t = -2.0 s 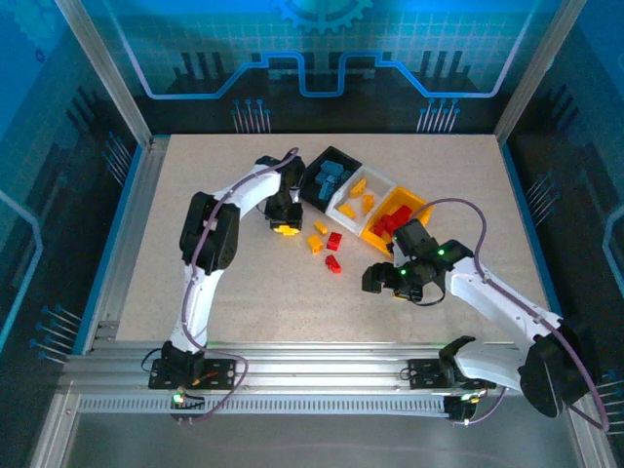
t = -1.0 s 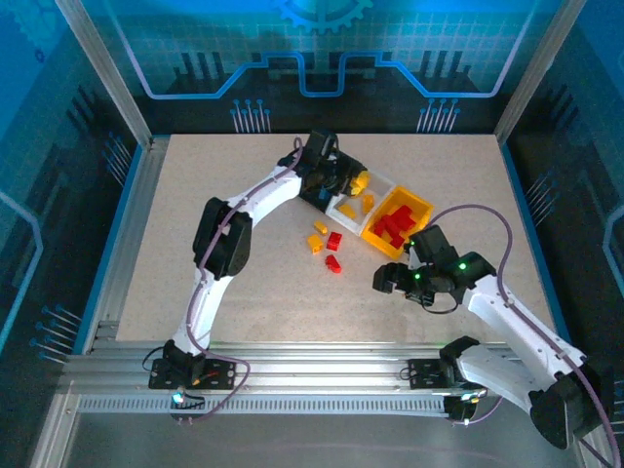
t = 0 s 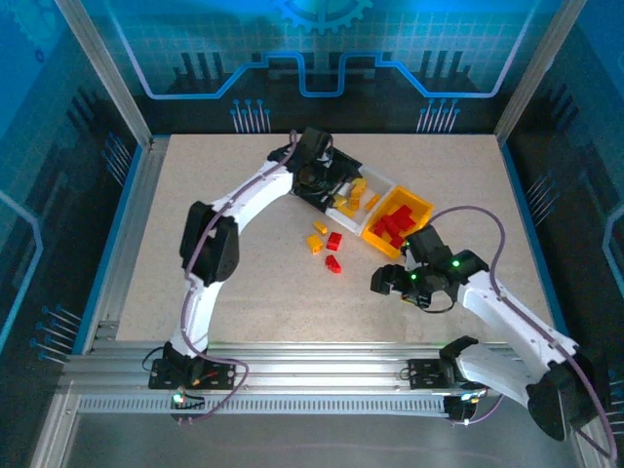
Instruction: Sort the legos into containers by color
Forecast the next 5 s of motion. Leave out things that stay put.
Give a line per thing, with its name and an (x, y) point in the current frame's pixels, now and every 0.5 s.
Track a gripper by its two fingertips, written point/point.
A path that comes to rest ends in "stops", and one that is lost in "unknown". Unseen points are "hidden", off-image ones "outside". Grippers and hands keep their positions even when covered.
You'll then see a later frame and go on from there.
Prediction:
red sloped lego brick: (332, 263) (332, 263) (332, 263) (335, 264) (333, 251) (372, 231) hidden hidden hidden (399, 220) (399, 220)
robot's left gripper: (345, 199)/(359, 184) (277, 245)/(298, 234) (248, 260)/(269, 247) (238, 262)/(259, 247) (237, 262)/(259, 248) (264, 257)/(289, 247) (276, 256)/(301, 248) (276, 256)/(302, 248) (288, 229)/(315, 233) (307, 236)/(325, 247) (306, 239)/(321, 250)
robot's right gripper: (375, 288)/(400, 297) (339, 270)/(365, 269) (326, 270)/(348, 262) (327, 266)/(339, 261) (320, 266)/(327, 264) (365, 213)/(372, 215) (395, 218)/(402, 222) (392, 218)/(405, 225) (395, 216)/(410, 223) (384, 258)/(400, 263) (388, 266)/(405, 272)

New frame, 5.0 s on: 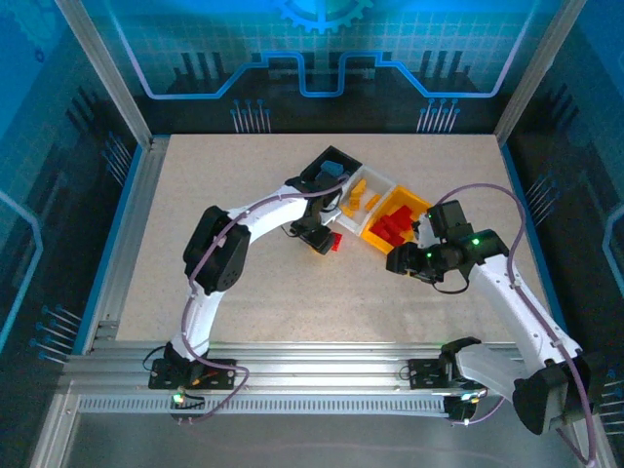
large yellow lego brick: (315, 244) (315, 245) (334, 222) (353, 199) (370, 193) stops
small yellow lego brick: hidden hidden hidden (321, 227) (321, 227) (321, 227) (321, 227) (321, 227) (321, 227) (316, 232) (323, 210)
robot's left gripper: (306, 239)/(321, 250) (308, 242)/(319, 249) (307, 221)/(319, 219) (351, 202)/(359, 191) (354, 200)/(365, 183) (333, 207)/(351, 195) (300, 221)/(319, 212) (307, 228)/(323, 218) (309, 231)/(321, 223) (310, 235)/(317, 230) (309, 230)/(314, 226)
robot's right gripper: (389, 267)/(405, 272) (388, 268)/(404, 273) (384, 266)/(400, 272) (387, 277)/(403, 284) (388, 279)/(404, 286) (387, 279)/(403, 287) stops

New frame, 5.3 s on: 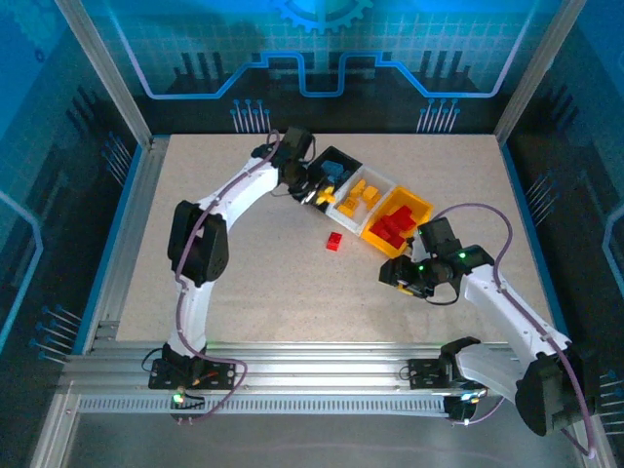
small yellow lego brick: (327, 196) (355, 205) (360, 214) (360, 214) (360, 214) hidden hidden hidden hidden hidden (360, 214)
red square lego brick: (333, 241) (333, 241) (333, 241) (333, 241) (333, 241) (333, 241) (333, 241) (333, 241) (333, 242) (337, 234) (344, 213)
robot's left gripper: (325, 198)/(329, 193) (348, 192)/(353, 184) (347, 192)/(354, 184) (345, 190)/(352, 182) (283, 201)/(295, 196) (240, 274)/(258, 267) (228, 286)/(260, 269) (226, 288)/(258, 270) (222, 288)/(254, 270) (224, 287)/(255, 268) (232, 291)/(259, 269)
robot's right gripper: (381, 279)/(398, 287) (384, 284)/(400, 292) (384, 287)/(400, 296) (384, 287)/(400, 295) (364, 269)/(382, 276) (326, 246)/(349, 249) (322, 239)/(347, 242) (321, 235)/(343, 240) (326, 239)/(343, 243) (330, 241)/(339, 243) (339, 208)/(349, 210)

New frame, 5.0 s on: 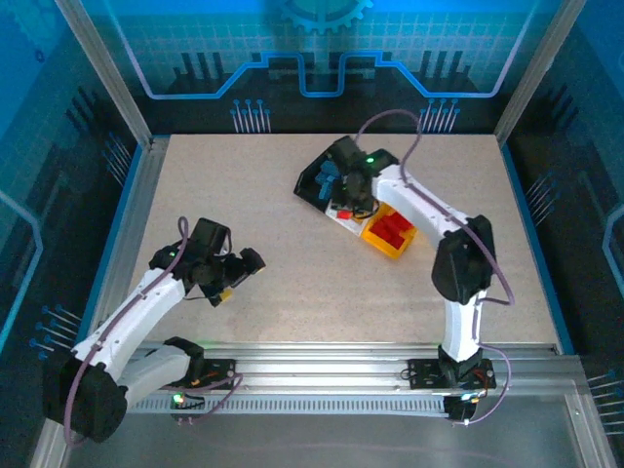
red square lego brick: (344, 213) (393, 203) (402, 210) stops
robot's left gripper: (232, 292)/(259, 269) (236, 291)/(262, 266) (236, 292)/(262, 267) (237, 292)/(263, 267) (240, 255)/(268, 235) (215, 236)/(248, 224) (193, 218)/(227, 210) (196, 214)/(229, 211) stops
robot's right gripper: (340, 207)/(350, 209) (400, 196)/(409, 201) (396, 198)/(411, 206) (395, 200)/(412, 209) (407, 189)/(435, 196) (420, 208)/(446, 207) (409, 220)/(433, 216) (404, 220)/(428, 215) (399, 220)/(423, 213) (398, 221)/(425, 214) (400, 220)/(432, 214)

